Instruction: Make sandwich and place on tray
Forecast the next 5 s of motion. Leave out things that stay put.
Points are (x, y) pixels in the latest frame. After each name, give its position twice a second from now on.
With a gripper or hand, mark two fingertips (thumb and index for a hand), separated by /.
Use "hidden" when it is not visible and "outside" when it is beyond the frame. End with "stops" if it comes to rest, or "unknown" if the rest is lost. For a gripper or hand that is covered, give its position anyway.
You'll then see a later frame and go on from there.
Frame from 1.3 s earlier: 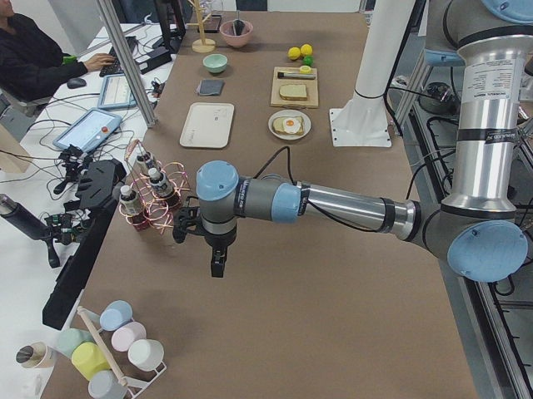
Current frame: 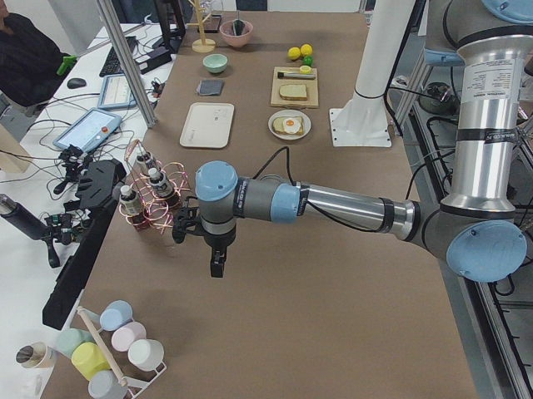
robot's left gripper: (220, 274)/(224, 245) (219, 276)/(224, 247) (217, 276)/(223, 247) (218, 276)/(223, 247) (217, 274)/(222, 245) (219, 273)/(224, 245) (220, 273)/(225, 245) (218, 269)/(224, 240) (214, 250)/(223, 223) (219, 217)/(224, 194) (226, 189)/(229, 167)
robot's right gripper: outside outside outside outside outside outside outside outside (258, 1)/outside (255, 10)/(254, 4) (255, 28)/(255, 23)

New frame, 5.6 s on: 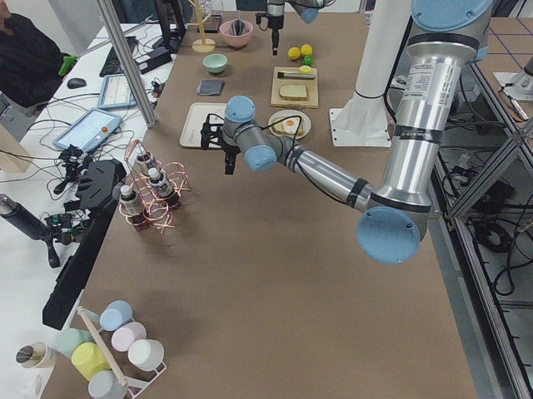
plain bread slice: (293, 92) (293, 92) (293, 92) (293, 92) (293, 92) (293, 92) (293, 93) (292, 93) (291, 95) (289, 99) (288, 104)
robot's right gripper: (275, 54)/(274, 49) (289, 76)/(288, 70) (295, 86)/(293, 80) (295, 87)/(293, 82) (294, 88)/(293, 83) (294, 89)/(293, 87) (293, 86)/(293, 86) (292, 84)/(292, 84) (290, 82)/(290, 82) (287, 88)/(287, 88) (288, 99)/(288, 99)

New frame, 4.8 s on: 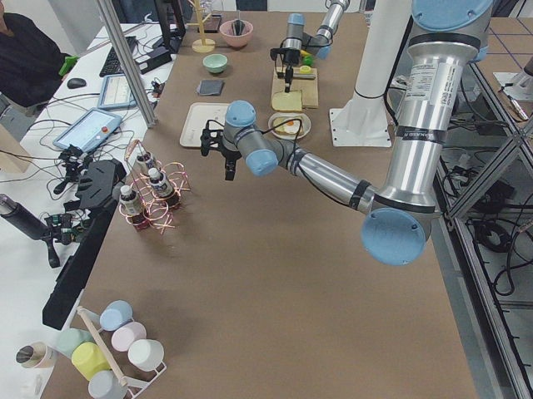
plain bread slice: (287, 101) (288, 108) (288, 115) (288, 119) (288, 120) (288, 120) hidden hidden hidden hidden (288, 120)
robot's left gripper: (228, 178)/(229, 157) (228, 181)/(230, 159) (229, 181)/(230, 160) (229, 181)/(230, 159) (228, 179)/(230, 157) (234, 166)/(234, 145) (258, 146)/(255, 127) (278, 139)/(275, 123) (283, 140)/(281, 130) (285, 142)/(283, 131) (288, 143)/(287, 133)
robot's right gripper: (287, 93)/(287, 93) (288, 103)/(288, 104) (287, 109)/(288, 109) (289, 111)/(289, 111) (283, 106)/(284, 107) (265, 83)/(269, 84) (257, 54)/(261, 56) (256, 40)/(260, 41) stops

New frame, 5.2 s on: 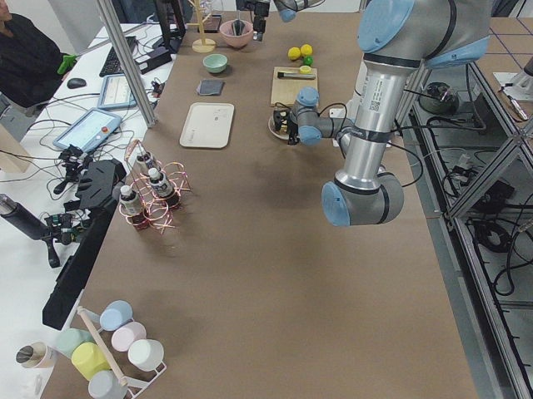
plain bread slice: (288, 120) (288, 120) (289, 120) (285, 115) (279, 110) (257, 107) (236, 105) (221, 106) (215, 111) (209, 117) (206, 120)
round white plate: (290, 125) (290, 125) (291, 125) (287, 120) (281, 115) (259, 112) (237, 110) (223, 111) (217, 116) (211, 122) (208, 125)
bread slice with fried egg: (289, 125) (289, 125) (290, 125) (286, 120) (280, 115) (258, 112) (237, 109) (222, 110) (216, 116) (210, 122) (207, 125)
robot's left gripper: (290, 144)/(288, 134) (293, 144)/(292, 135) (294, 140)/(294, 139) (291, 136)/(291, 135) (285, 128)/(285, 127) (266, 121)/(266, 120) (238, 121)/(238, 121) (219, 125)/(219, 125) (216, 132)/(216, 132) (219, 134)/(219, 133) (219, 138)/(212, 127)

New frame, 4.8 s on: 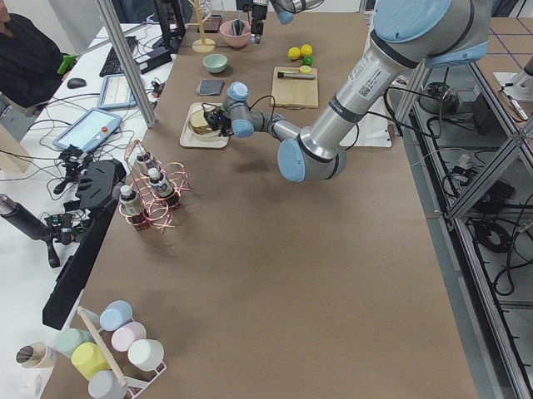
hand on the left: outside outside outside outside outside outside (82, 50)/(87, 47) (87, 50)/(94, 47) (93, 50)/(103, 47) (99, 50)/(111, 47) (99, 50)/(111, 47)
robot's left gripper: (219, 134)/(218, 132) (217, 138)/(208, 124) (223, 137)/(214, 121) (229, 139)/(225, 122) (225, 162)/(225, 142) (225, 200)/(227, 177) (233, 248)/(237, 222) (233, 269)/(238, 239) (232, 278)/(237, 247) (229, 281)/(234, 251) (226, 279)/(231, 249)
robot's right gripper: (254, 43)/(258, 44) (252, 42)/(257, 43) (249, 39)/(254, 39) (248, 33)/(252, 32) (253, 29)/(255, 23) (264, 11)/(264, 3) (271, 2)/outside stops

